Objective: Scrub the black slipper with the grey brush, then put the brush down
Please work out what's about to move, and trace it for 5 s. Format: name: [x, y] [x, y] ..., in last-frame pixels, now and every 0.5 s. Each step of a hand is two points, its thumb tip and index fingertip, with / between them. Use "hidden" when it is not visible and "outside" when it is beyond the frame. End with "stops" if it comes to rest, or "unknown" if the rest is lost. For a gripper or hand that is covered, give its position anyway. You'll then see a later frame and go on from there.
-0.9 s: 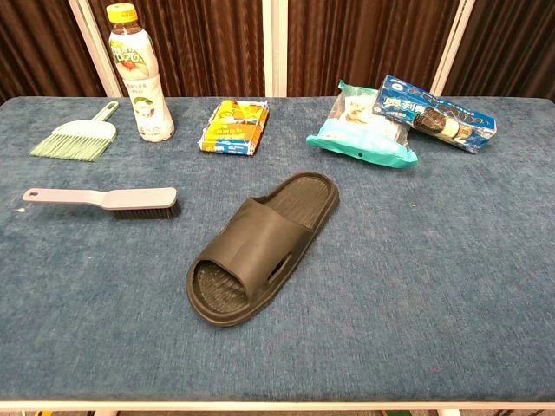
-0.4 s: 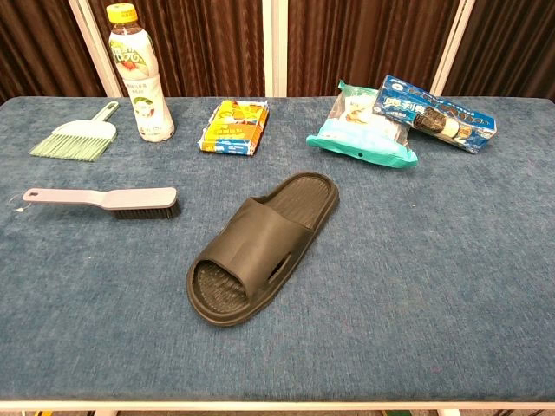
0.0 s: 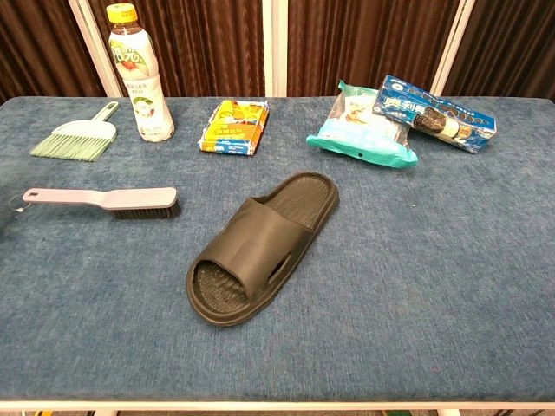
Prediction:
grey brush: [108, 201] [108, 201] [108, 201] [105, 204] [99, 177] [89, 146] [87, 163] [114, 192] [144, 199] [171, 209] [168, 241]
left robot hand: outside [49, 211]/[76, 171] [64, 225]/[81, 192] [79, 232]/[90, 201] [85, 207]/[97, 188] [74, 178]/[93, 168] [60, 198]/[83, 186] [84, 223]/[106, 212] [114, 226]/[135, 215] [143, 231]/[162, 222] [138, 259]/[158, 251]
right robot hand: outside outside outside outside outside outside [423, 189]/[345, 118] [338, 217]/[261, 173] [322, 218]/[261, 188] [324, 215]/[266, 188] [320, 213]/[263, 185]

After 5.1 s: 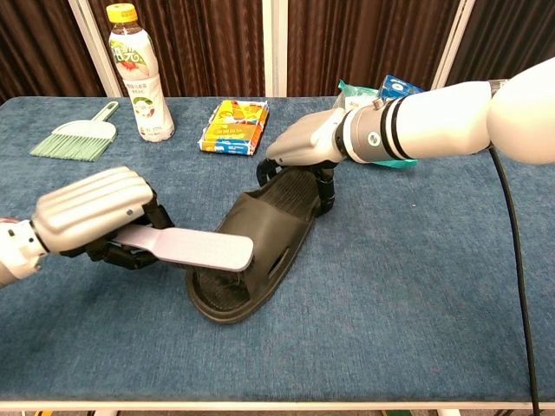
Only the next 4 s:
grey brush: [166, 246] [178, 192] [181, 228] [177, 217] [174, 245] [146, 215] [111, 189] [114, 209] [115, 212]
left robot hand: [136, 263]/[156, 256] [149, 216]/[170, 208] [152, 247]/[172, 239] [146, 240]/[167, 232] [143, 263]/[164, 255] [119, 237]/[138, 228] [84, 212]/[103, 203] [95, 222]/[127, 140] outside
right robot hand: [319, 213]/[263, 185] [318, 214]/[262, 185] [317, 214]/[260, 186] [319, 216]/[261, 188] [320, 216]/[262, 188] [327, 215]/[258, 174] [376, 165]/[302, 100] [487, 141]/[423, 56] outside

